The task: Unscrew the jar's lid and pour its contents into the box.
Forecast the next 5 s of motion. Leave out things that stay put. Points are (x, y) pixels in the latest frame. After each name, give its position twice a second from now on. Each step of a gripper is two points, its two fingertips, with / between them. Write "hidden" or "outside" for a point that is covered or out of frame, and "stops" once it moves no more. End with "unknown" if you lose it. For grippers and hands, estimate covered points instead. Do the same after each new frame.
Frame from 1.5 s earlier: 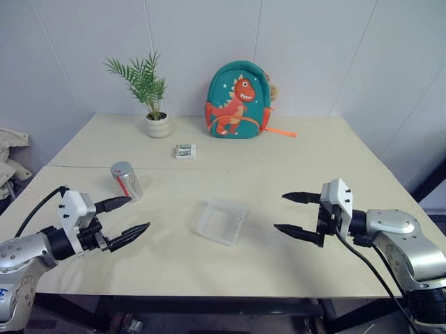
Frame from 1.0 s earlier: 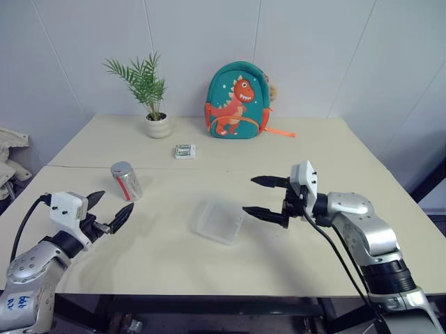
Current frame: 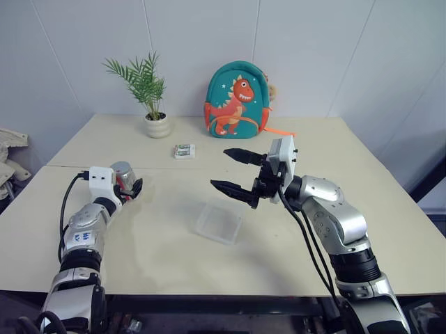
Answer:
silver can-shaped jar: (127, 183) (153, 186) (180, 189) (203, 193) (209, 196) (210, 196) (212, 198) (203, 216) (201, 215) (203, 202) (209, 198)
grey jar lid: (121, 169) (149, 171) (176, 174) (200, 177) (207, 179) (208, 180) (210, 182) (208, 197) (206, 196) (204, 182) (208, 177)
left gripper: (114, 175)/(142, 179) (144, 177)/(167, 185) (174, 179)/(192, 192) (200, 182)/(214, 198) (205, 185)/(219, 200) (206, 185)/(220, 200) (209, 188)/(223, 202) (206, 204)/(216, 221) (203, 203)/(213, 221) (203, 189)/(215, 205) (208, 186)/(222, 200)
right gripper: (223, 151)/(210, 181) (214, 157)/(200, 187) (206, 164)/(190, 193) (199, 164)/(180, 191) (202, 165)/(185, 185) (200, 166)/(186, 182) (198, 170)/(186, 189) (188, 189)/(193, 211) (200, 177)/(203, 207) (206, 159)/(203, 184) (193, 161)/(185, 184)

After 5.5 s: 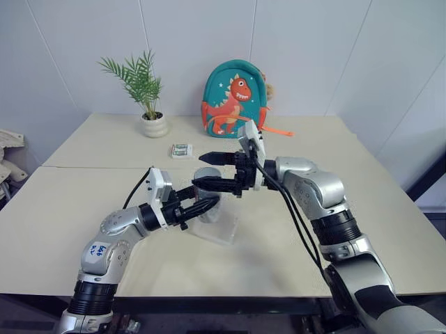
silver can-shaped jar: (208, 196) (206, 196) (206, 195) (208, 192) (209, 192) (209, 192) (209, 193) (210, 193) (210, 193) (210, 193) (203, 187)
grey jar lid: (208, 176) (205, 175) (205, 174) (208, 172) (208, 171) (208, 171) (209, 172) (210, 172) (212, 159) (215, 136) (269, 177)
left gripper: (207, 184)/(220, 198) (205, 184)/(218, 197) (205, 183)/(219, 196) (207, 181)/(221, 194) (207, 180)/(221, 194) (207, 181)/(221, 194) (208, 181)/(222, 195) (208, 182)/(222, 195) (209, 182)/(223, 195) (209, 181)/(223, 195) (202, 176)/(215, 188)
right gripper: (198, 158)/(191, 182) (239, 157)/(231, 173) (209, 154)/(202, 174) (198, 155)/(188, 178) (210, 155)/(201, 176) (223, 153)/(215, 173) (212, 156)/(205, 176) (200, 159)/(194, 180) (199, 148)/(194, 164) (201, 129)/(198, 136) (263, 169)/(253, 175)

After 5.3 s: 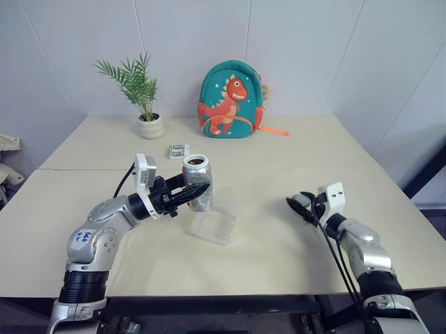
silver can-shaped jar: (199, 183) (192, 183) (173, 178) (173, 170) (188, 162) (212, 165) (200, 157) (158, 165) (127, 181) (121, 188) (117, 191)
grey jar lid: (301, 201) (313, 205) (318, 208) (320, 208) (320, 208) (320, 208) (320, 208) (317, 207) hidden hidden hidden
brown bean: hidden hidden hidden hidden hidden (231, 223) (229, 231) (227, 234) stops
brown bean: hidden hidden hidden hidden hidden (226, 199) (230, 218) (230, 226) stops
left gripper: (197, 173)/(210, 184) (190, 172)/(204, 183) (166, 169)/(185, 179) (166, 163)/(185, 172) (182, 153)/(199, 167) (214, 162)/(224, 168) (201, 159)/(210, 153) (152, 163)/(167, 160) (116, 175)/(137, 177) (106, 186)/(132, 189) (101, 198)/(130, 206)
right gripper: (300, 192)/(286, 198) (308, 182)/(288, 191) (282, 162)/(266, 186) (280, 178)/(270, 209) (284, 189)/(275, 218) (284, 187)/(271, 213) (282, 185)/(268, 209) (280, 183)/(265, 207) (267, 178)/(254, 202) (258, 176)/(246, 201) (256, 179)/(245, 205)

